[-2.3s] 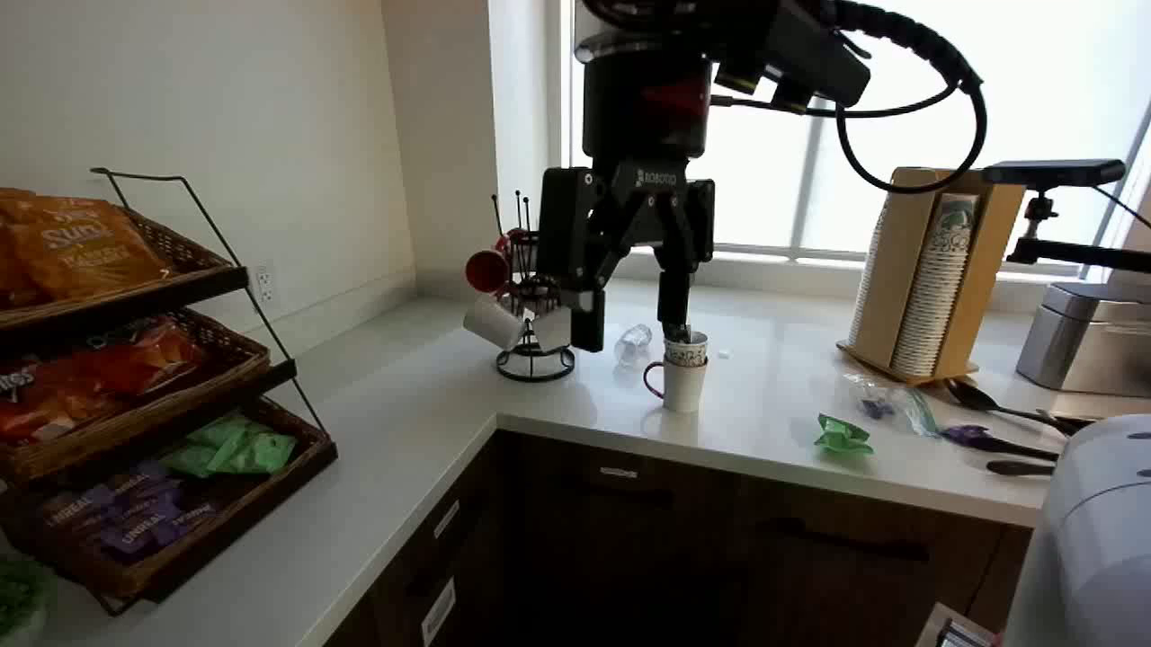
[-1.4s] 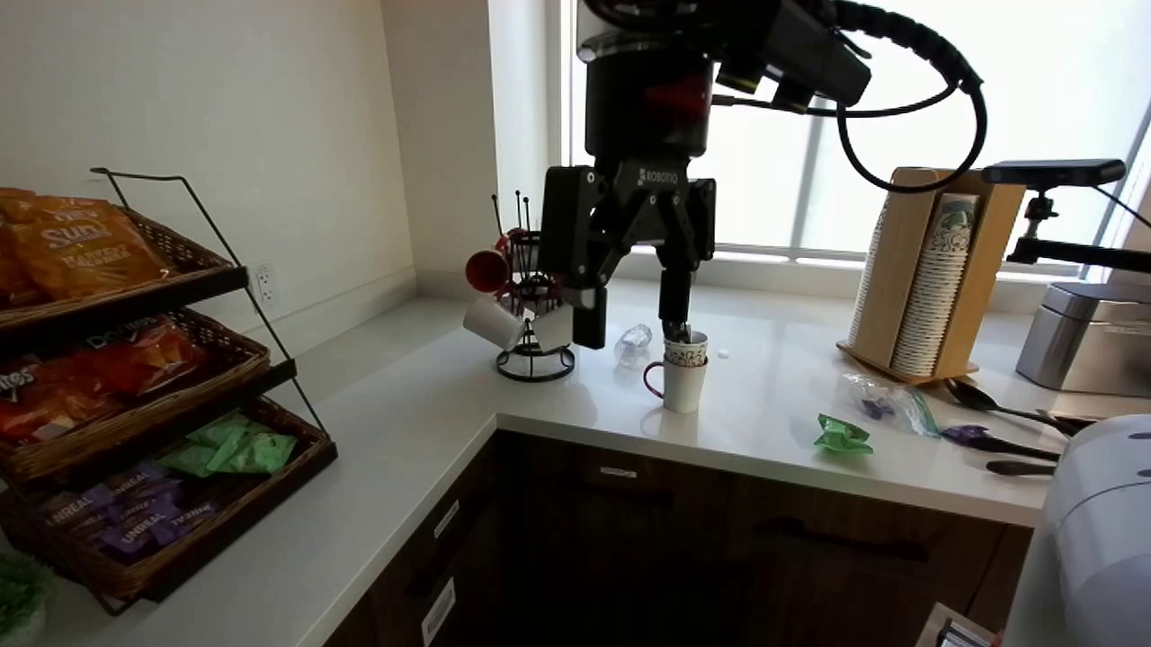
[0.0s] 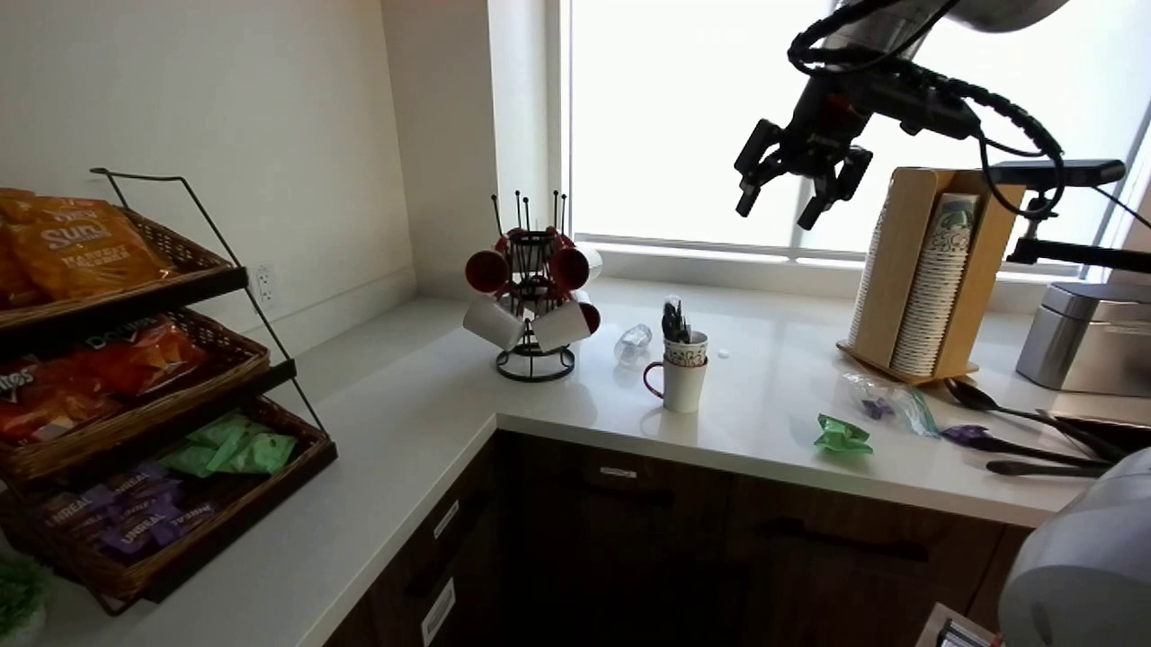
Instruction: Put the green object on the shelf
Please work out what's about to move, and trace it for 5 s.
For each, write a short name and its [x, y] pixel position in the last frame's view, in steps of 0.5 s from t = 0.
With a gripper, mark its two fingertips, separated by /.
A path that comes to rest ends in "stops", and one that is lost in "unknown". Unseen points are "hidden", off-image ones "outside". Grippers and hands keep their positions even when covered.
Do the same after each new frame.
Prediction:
gripper: [802, 228]/[744, 217] [813, 274]/[753, 262] [826, 292]/[766, 281] [830, 291]/[771, 279] [848, 305]/[792, 291] [859, 331]/[807, 314] [866, 357]/[816, 343] [864, 361]/[815, 348] [870, 394]/[821, 385] [875, 406]/[827, 399] [878, 412]/[831, 409]

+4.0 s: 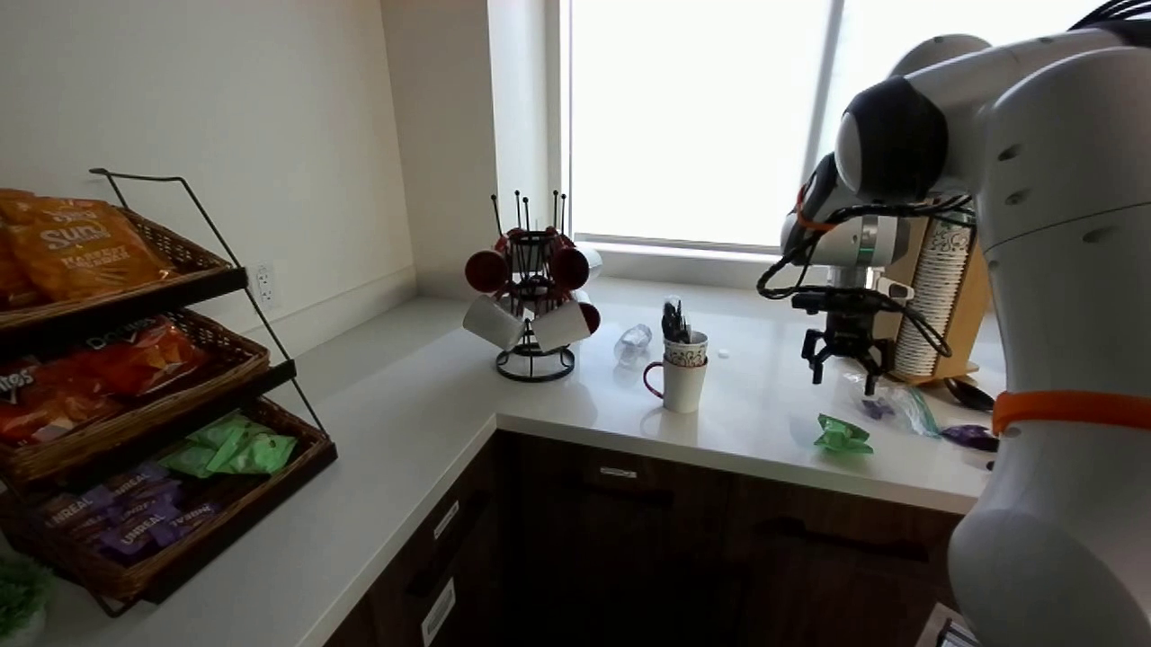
gripper: [870, 394]/[821, 385] [875, 406]/[827, 399] [878, 412]/[831, 409] [874, 412]/[831, 408] [872, 415]/[833, 411] [866, 422]/[839, 420] [865, 422]/[840, 420] [864, 423]/[844, 421] [865, 422]/[845, 421] [860, 424]/[852, 424] [858, 425]/[854, 425]

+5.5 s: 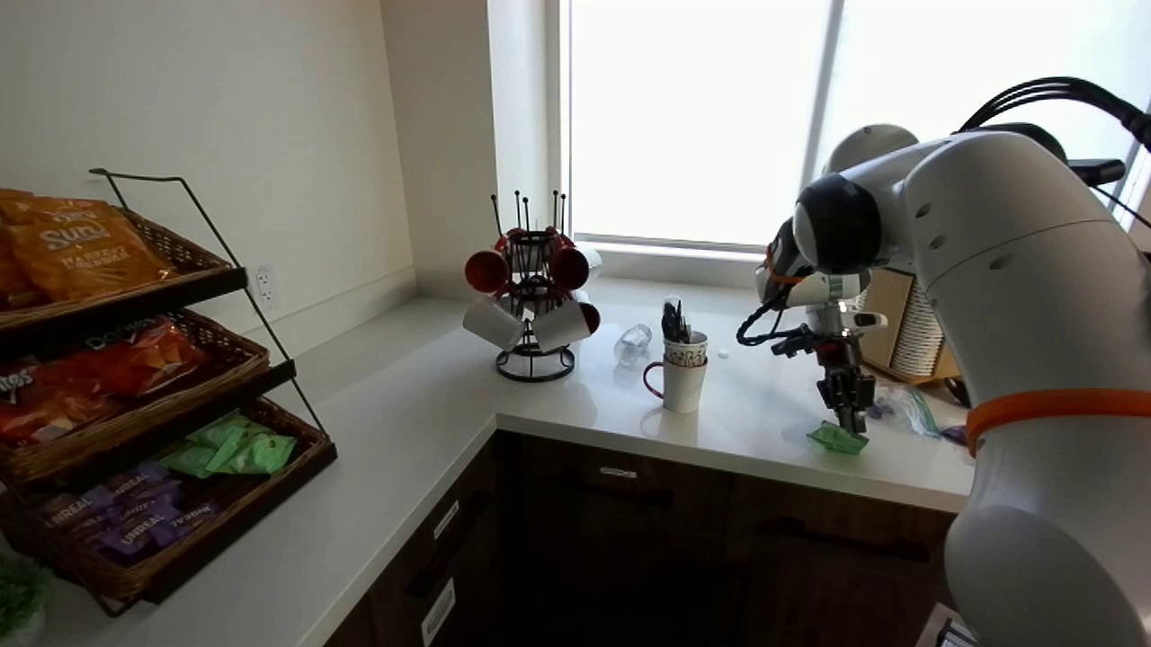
green snack packet: [838, 439] [836, 440] [835, 445] [850, 442] [854, 444] [858, 415] [836, 400] [791, 403] [737, 404] [667, 403] [598, 401]
gripper: [864, 432]/[852, 432] [870, 435]/[847, 435] [866, 437]/[844, 437] [854, 434]/[854, 434] [849, 426]/[849, 426] [860, 384]/[860, 384] [869, 366]/[869, 366] [828, 373]/[827, 373] [720, 370]/[719, 370] [700, 369]/[700, 369] [626, 359]/[625, 359]

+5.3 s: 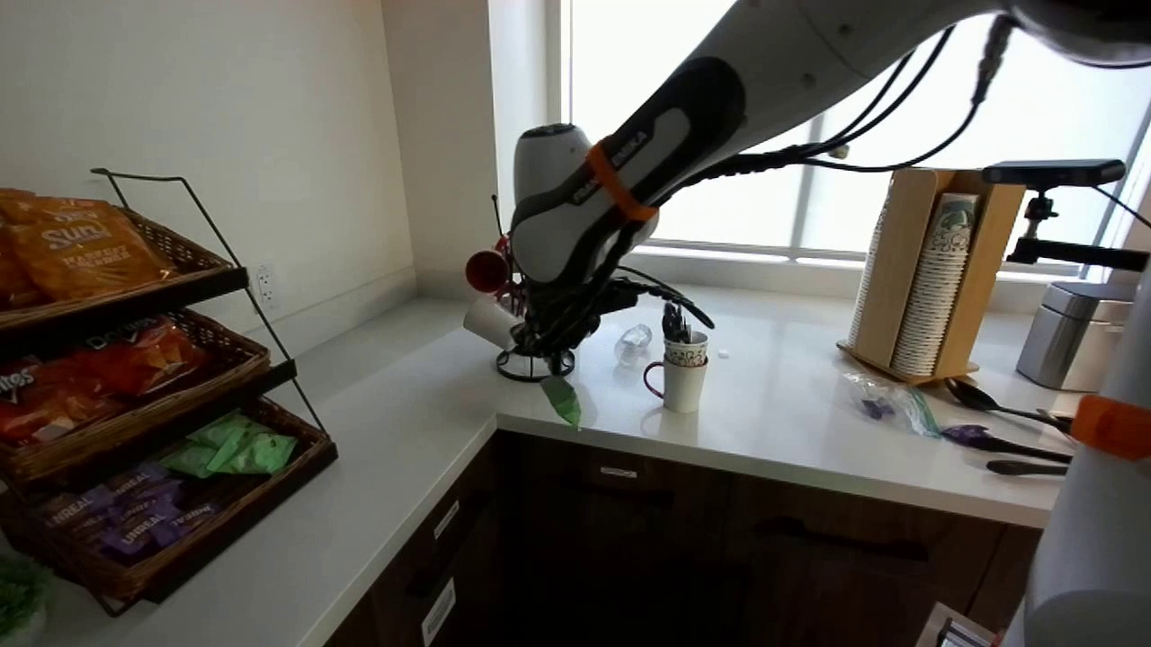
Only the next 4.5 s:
green snack packet: [561, 401] [500, 400] [439, 399] [381, 414] [287, 440] [260, 449] [250, 465] stops
gripper: [557, 369]/[557, 370] [451, 379]/[451, 379] [424, 378]/[424, 379] [382, 396]/[382, 396] [271, 407]/[270, 408] [252, 420]/[250, 421] [256, 439]/[226, 461] [289, 420]/[240, 456] [310, 389]/[240, 418] [372, 398]/[294, 426]

